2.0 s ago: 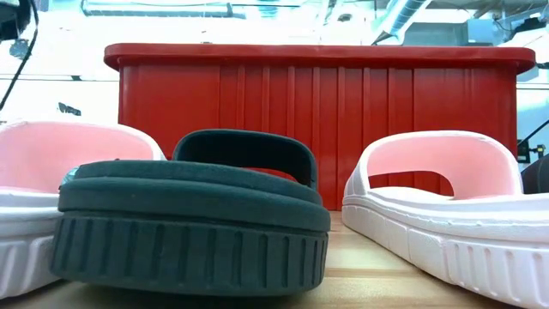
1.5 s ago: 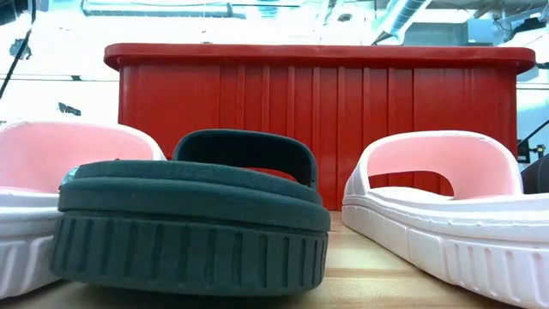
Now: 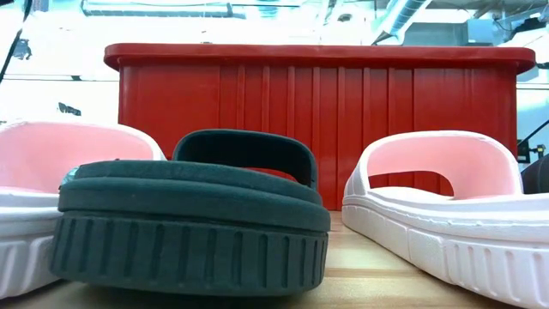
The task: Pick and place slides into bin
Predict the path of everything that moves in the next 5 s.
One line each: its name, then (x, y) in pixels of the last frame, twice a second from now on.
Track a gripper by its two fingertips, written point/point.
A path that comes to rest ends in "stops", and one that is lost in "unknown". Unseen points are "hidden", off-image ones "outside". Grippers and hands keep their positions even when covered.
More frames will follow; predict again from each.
pink slide sandal: (56, 202) (56, 202) (56, 202) (56, 202) (56, 202) (56, 203) (56, 204) (57, 200) (64, 153) (119, 58) (210, 14)
robot's left gripper: outside outside (114, 80)/(75, 51) (113, 108)/(70, 103) (113, 125)/(77, 126) (109, 126)/(72, 125) (73, 205)/(69, 207) (89, 177)/(89, 177) (70, 83)/(70, 83) outside outside

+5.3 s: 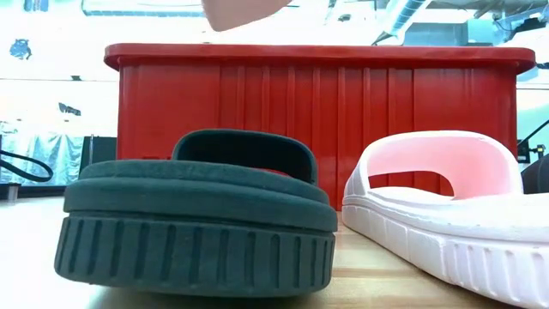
pink slide sandal: (242, 9) hidden hidden (274, 36) hidden hidden hidden hidden hidden hidden hidden
robot's left gripper: outside outside outside (268, 20)/(268, 20) (276, 62)/(276, 62) (275, 109)/(275, 109) (272, 137)/(272, 137) (272, 139)/(272, 139) (271, 147)/(271, 147) (269, 149)/(269, 149) (269, 148)/(269, 150)

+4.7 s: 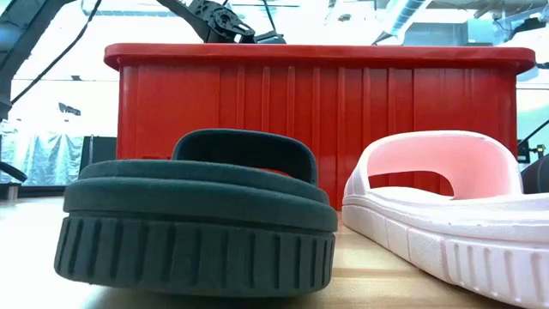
robot's left gripper: (270, 148)/(270, 149) (262, 146)/(261, 150) (267, 86)/(268, 86) outside outside outside outside outside outside outside outside

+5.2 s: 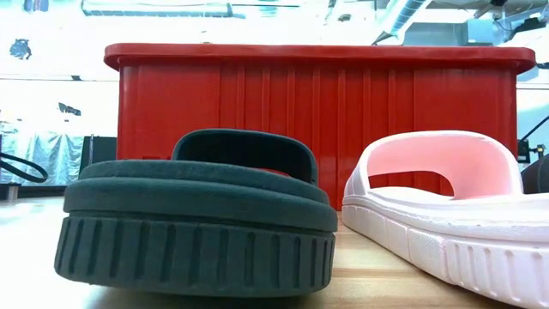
robot's right gripper: outside outside outside outside outside outside outside/(516, 22) (516, 69)/(493, 103) (511, 91)/(493, 113) (493, 104)/(476, 122) (482, 126)/(465, 141)

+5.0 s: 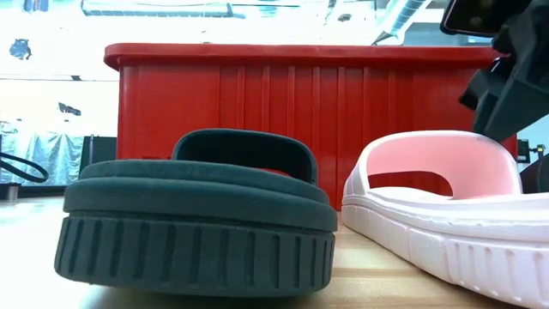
pink slide sandal: (456, 215) (454, 215) (451, 221) (443, 223) (437, 223) (436, 224) (439, 217) (442, 210) (445, 188) (449, 133) (452, 125)
robot's right gripper: (482, 126)/(465, 141) (480, 120)/(455, 143) (441, 198)/(429, 203) (448, 125)/(438, 138) (476, 102)/(444, 140) (446, 172)/(425, 185) (421, 187)/(415, 189) (420, 225)/(419, 224) (429, 178)/(429, 178) (422, 115)/(421, 115) (418, 62)/(418, 62)

